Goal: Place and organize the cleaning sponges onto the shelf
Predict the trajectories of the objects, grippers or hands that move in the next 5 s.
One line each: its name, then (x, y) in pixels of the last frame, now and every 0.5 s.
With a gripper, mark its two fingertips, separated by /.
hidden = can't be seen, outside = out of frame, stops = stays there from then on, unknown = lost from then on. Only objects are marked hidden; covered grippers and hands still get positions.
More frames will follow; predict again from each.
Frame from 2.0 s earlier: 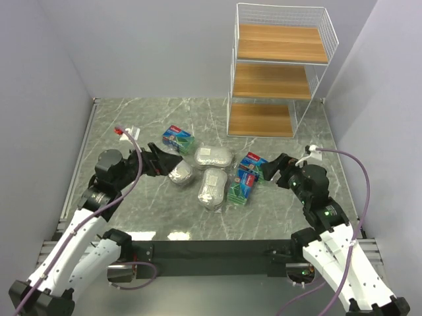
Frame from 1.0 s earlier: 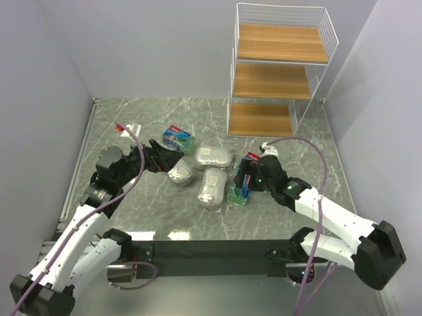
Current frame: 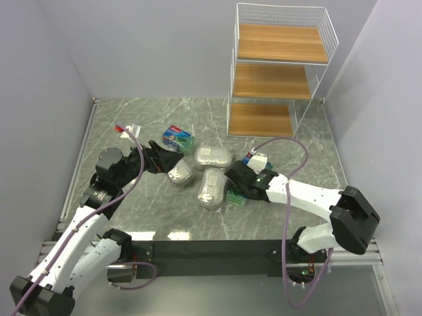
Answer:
blue and green sponge pack: (241, 188) (242, 189) (244, 191) (247, 193) (248, 194) (248, 194) (251, 187) (255, 161) (259, 139) (265, 130) (270, 126)
robot's right gripper: (232, 185)/(254, 192) (232, 193)/(247, 196) (244, 197)/(251, 197) (238, 198)/(260, 198) (239, 201)/(261, 203) (238, 203)/(256, 205) (237, 196)/(256, 197) (239, 167)/(258, 168) (255, 143)/(273, 144) (266, 138)/(283, 140) (265, 137)/(281, 139)

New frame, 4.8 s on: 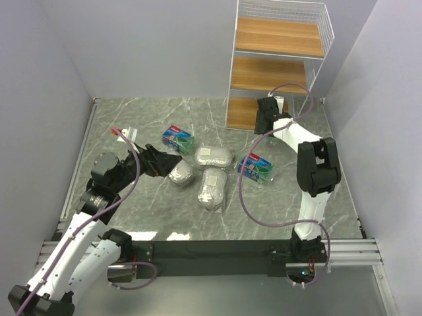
blue and green sponge pack: (269, 124) (273, 129) (280, 130) (286, 130) (282, 133) (278, 135) (278, 134) (279, 132) stops
robot's right gripper: (263, 133)/(280, 135) (266, 137)/(283, 140) (275, 138)/(291, 143) (278, 136)/(294, 141) (269, 142)/(288, 146) (268, 141)/(287, 146) (271, 142)/(288, 148) (271, 140)/(287, 145) (274, 133)/(291, 136) (273, 131)/(292, 135) (273, 138)/(292, 142)

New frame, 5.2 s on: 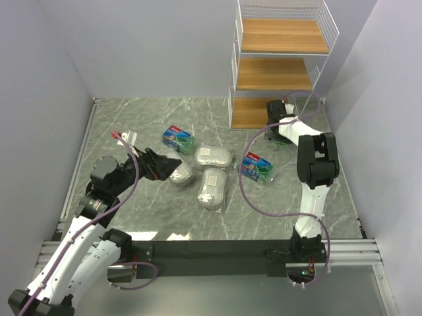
blue and green sponge pack: (280, 130) (280, 126) (280, 123) (280, 123) (282, 123) (282, 123) (282, 122) (280, 114) (280, 111) stops
robot's right gripper: (273, 140)/(289, 143) (274, 136)/(290, 139) (274, 129)/(290, 132) (273, 130)/(293, 133) (277, 121)/(286, 125) (281, 148)/(281, 148) (284, 146)/(284, 146) (281, 133)/(281, 133) (281, 129)/(281, 129) (283, 124)/(283, 124) (282, 130)/(286, 136)

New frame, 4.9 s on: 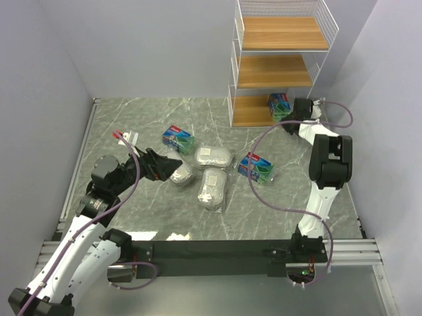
blue and green sponge pack: (256, 168) (256, 168) (256, 168) (256, 168) (255, 167) (256, 165) (259, 159) (260, 161) (258, 159) (255, 158) (263, 139)
robot's right gripper: (283, 125)/(283, 125) (281, 140)/(292, 154) (273, 170)/(281, 180) (270, 170)/(276, 179) (271, 170)/(271, 170) (272, 166)/(272, 166) (273, 155)/(273, 155) (274, 164)/(279, 172) (273, 163)/(273, 163) (270, 160)/(270, 160) (276, 144)/(276, 144)

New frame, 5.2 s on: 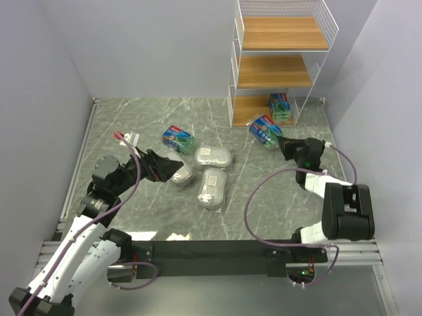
blue and green sponge pack: (266, 131) (255, 109) (250, 108) (250, 111) (253, 109) stops
robot's right gripper: (279, 138)/(279, 138) (267, 116)/(267, 116) (257, 112)/(257, 112) (258, 118)/(258, 118) (260, 116)/(260, 116) (259, 120)/(259, 120) (259, 111)/(257, 122) (256, 110)/(255, 120) (254, 103)/(253, 114) (253, 106)/(252, 116) (265, 110)/(264, 119)

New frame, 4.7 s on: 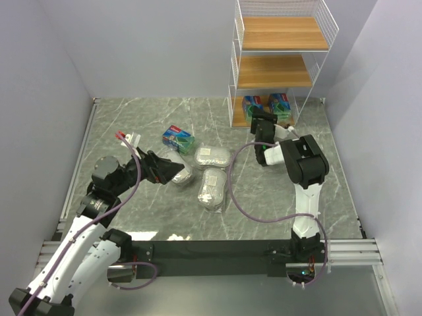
robot's right gripper: (256, 107)/(255, 117) (264, 114)/(264, 122) (254, 126)/(260, 133) (226, 137)/(237, 138) (223, 151)/(234, 151) (228, 178)/(241, 179) (213, 169)/(226, 168) (190, 141)/(202, 136) (184, 137)/(195, 131) (186, 131)/(195, 126) (184, 137)/(191, 133)

